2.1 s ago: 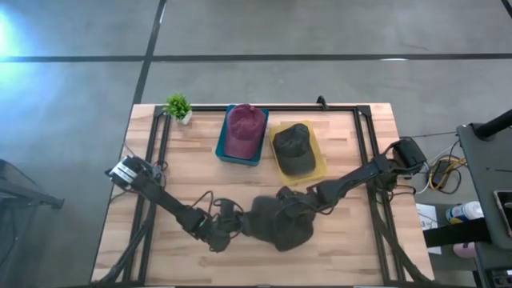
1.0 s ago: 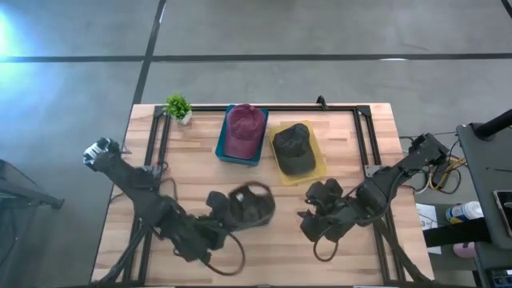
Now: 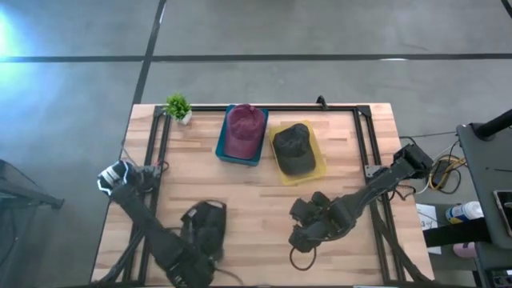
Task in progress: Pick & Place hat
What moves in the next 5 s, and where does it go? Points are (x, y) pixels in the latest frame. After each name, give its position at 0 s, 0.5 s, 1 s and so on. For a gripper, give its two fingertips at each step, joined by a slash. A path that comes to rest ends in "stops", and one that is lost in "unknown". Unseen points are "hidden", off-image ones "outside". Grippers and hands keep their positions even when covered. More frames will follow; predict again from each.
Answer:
black baseball cap: (205, 229) (230, 213) (228, 222) (227, 231) (227, 236) (222, 233) (222, 235) (224, 236) (226, 237) (227, 235) (226, 231)
robot's left gripper: (203, 257)/(203, 257) (223, 233)/(223, 233) (218, 246)/(218, 246) (210, 254)/(209, 254) (213, 259)/(213, 259) (204, 251)/(204, 251) (212, 254)/(211, 254) (209, 257)/(209, 257) (216, 254)/(215, 254) (207, 257)/(207, 257) (193, 264)/(192, 264)
robot's right gripper: (295, 226)/(301, 215) (282, 244)/(287, 233) (282, 234)/(288, 223) (261, 221)/(266, 216) (247, 216)/(251, 210) (253, 216)/(258, 208) (263, 214)/(270, 206) (242, 220)/(245, 211) (220, 237)/(225, 229) (230, 232)/(235, 221) (256, 215)/(262, 206)

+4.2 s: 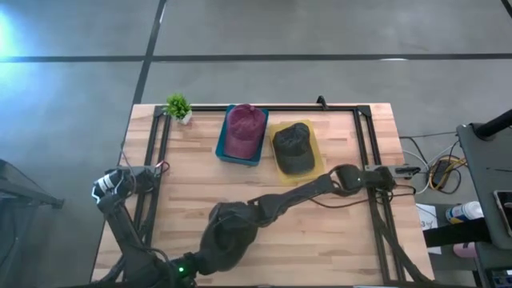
black baseball cap: (227, 238) (227, 234) (226, 230) (226, 227) (229, 229) (233, 232) (238, 234) (246, 232) (254, 226) (254, 222) (254, 217)
robot's left gripper: (214, 257)/(213, 257) (204, 254)/(204, 254) (195, 261)/(194, 261) (203, 252)/(203, 252) (207, 250)/(206, 250) (218, 258)/(218, 258) (220, 257)/(220, 257) (232, 250)/(232, 250) (243, 241)/(243, 242) (241, 234)/(241, 234) (244, 232)/(244, 232)
robot's right gripper: (219, 237)/(225, 228) (246, 224)/(250, 213) (246, 214)/(253, 206) (253, 197)/(260, 188) (264, 207)/(270, 200) (262, 210)/(267, 204) (256, 221)/(261, 213) (244, 231)/(250, 224) (250, 232)/(257, 223) (261, 209)/(269, 200) (263, 217)/(269, 208)

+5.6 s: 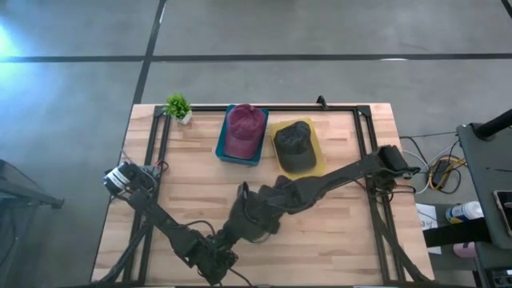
black baseball cap: (252, 214) (252, 214) (254, 217) (257, 219) (259, 224) (267, 224) (271, 217) (264, 219) (260, 220) (259, 222) (263, 228)
robot's left gripper: (245, 230)/(245, 231) (245, 230)/(245, 230) (244, 232)/(244, 232) (249, 236)/(249, 236) (253, 241)/(253, 242) (261, 227)/(261, 227) (247, 204)/(247, 204) (243, 205)/(243, 205) (241, 208)/(242, 208) (240, 210)/(240, 210) (247, 217)/(248, 217)
robot's right gripper: (264, 212)/(269, 201) (288, 224)/(286, 211) (291, 215)/(293, 203) (293, 214)/(296, 202) (296, 224)/(301, 215) (309, 233)/(313, 228) (311, 232)/(316, 228) (292, 234)/(299, 231) (280, 231)/(287, 230) (276, 226)/(284, 228) (270, 223)/(277, 223)

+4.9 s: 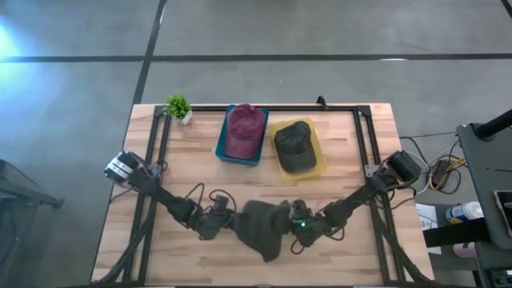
black baseball cap: (263, 228) (263, 230) (262, 232) (261, 229) (260, 220) (262, 213) (275, 192) (293, 154) (301, 152) (310, 150) (305, 149)
robot's left gripper: (247, 217)/(247, 217) (245, 215)/(246, 215) (246, 219)/(247, 219) (245, 220)/(246, 220) (244, 210)/(247, 213) (241, 206)/(247, 214) (247, 212)/(251, 222) (259, 202)/(263, 209) (260, 186)/(265, 192) (257, 178)/(263, 183) (256, 173)/(263, 178)
robot's right gripper: (270, 222)/(278, 222) (274, 232)/(280, 231) (274, 231)/(276, 230) (279, 228)/(279, 228) (279, 218)/(279, 218) (281, 210)/(281, 210) (295, 182)/(295, 182) (307, 150)/(307, 150) (310, 136)/(310, 136) (309, 127)/(309, 127) (296, 127)/(296, 127)

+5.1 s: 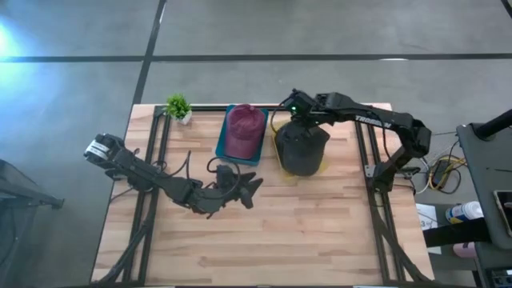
robot's left gripper: (256, 173)/(263, 178) (255, 175)/(262, 181) (255, 176)/(262, 181) (264, 168)/(270, 173) (269, 147)/(276, 153) (270, 134)/(276, 142) (280, 134)/(284, 143) (277, 131)/(282, 139) (275, 123)/(280, 132) (273, 126)/(279, 134) (278, 138)/(283, 146)
robot's right gripper: (294, 128)/(294, 128) (290, 129)/(290, 129) (288, 132)/(287, 131) (289, 139)/(288, 130) (301, 126)/(303, 114) (321, 137)/(327, 128) (312, 137)/(317, 129) (307, 138)/(311, 129) (313, 132)/(317, 123) (318, 131)/(323, 121) (319, 141)/(323, 132)

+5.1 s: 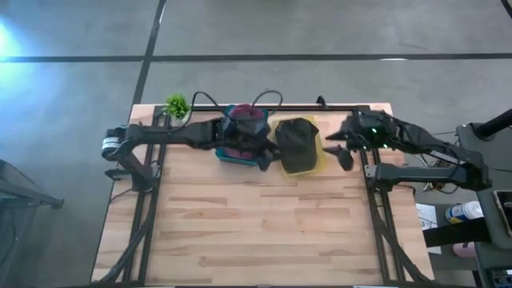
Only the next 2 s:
robot's left gripper: (280, 147)/(284, 155) (279, 175)/(285, 184) (289, 185)/(290, 196) (236, 164)/(236, 174) (210, 175)/(203, 185)
robot's right gripper: (322, 148)/(324, 139) (343, 177)/(340, 167) (346, 181)/(342, 172) (344, 183)/(340, 173) (342, 172)/(337, 162)

